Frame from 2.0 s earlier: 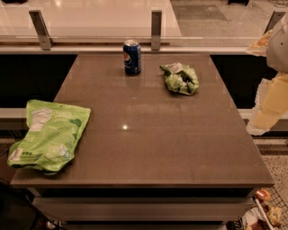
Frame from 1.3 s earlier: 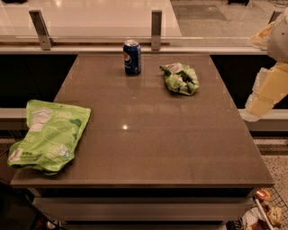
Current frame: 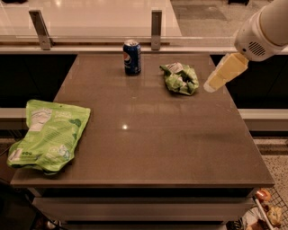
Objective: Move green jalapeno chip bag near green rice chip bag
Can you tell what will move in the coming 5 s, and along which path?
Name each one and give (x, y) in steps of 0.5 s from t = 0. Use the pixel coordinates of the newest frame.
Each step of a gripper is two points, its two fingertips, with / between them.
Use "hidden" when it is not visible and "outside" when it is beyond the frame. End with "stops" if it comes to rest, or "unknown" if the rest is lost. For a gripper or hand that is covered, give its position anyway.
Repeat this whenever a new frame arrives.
crumpled green jalapeno chip bag: (180, 79) (180, 79) (180, 79) (180, 79) (179, 78) (178, 78) (177, 76) stops
robot gripper with yellow fingers: (208, 89)/(234, 37) (193, 82)/(222, 42) (182, 81)/(208, 49) (176, 84)/(198, 56) (172, 86)/(190, 62) (170, 87)/(184, 66) (170, 87)/(178, 73) (171, 85)/(176, 75) stops

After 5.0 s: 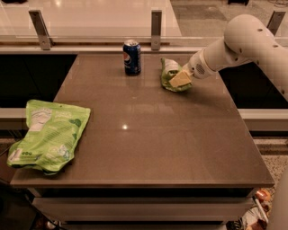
crumpled green jalapeno chip bag: (176, 75) (176, 75) (176, 75) (178, 73) (178, 73) (176, 73) (170, 75) (163, 80) (153, 89) (142, 97) (131, 104)
robot gripper with yellow fingers: (171, 84)/(176, 76) (171, 84)/(176, 76) (171, 84)/(176, 76) (174, 80)/(178, 73) (174, 79)/(178, 72) (172, 80)/(176, 73) (165, 82)/(169, 74) (158, 88)/(161, 80) (149, 97)/(151, 88) (142, 104)/(143, 95) (134, 111)/(134, 101)

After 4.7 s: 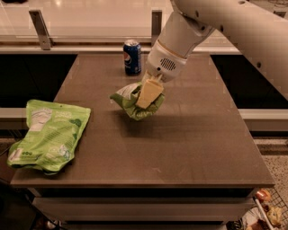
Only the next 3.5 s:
crumpled green jalapeno chip bag: (139, 100) (128, 106) (122, 107) (120, 108) (121, 116) (123, 124) stops
robot gripper with yellow fingers: (140, 107)/(140, 97) (130, 112)/(130, 103) (126, 114)/(126, 104) (124, 115)/(124, 100) (124, 120)/(121, 91) (127, 122)/(122, 84) (141, 121)/(140, 78) (160, 117)/(165, 68)

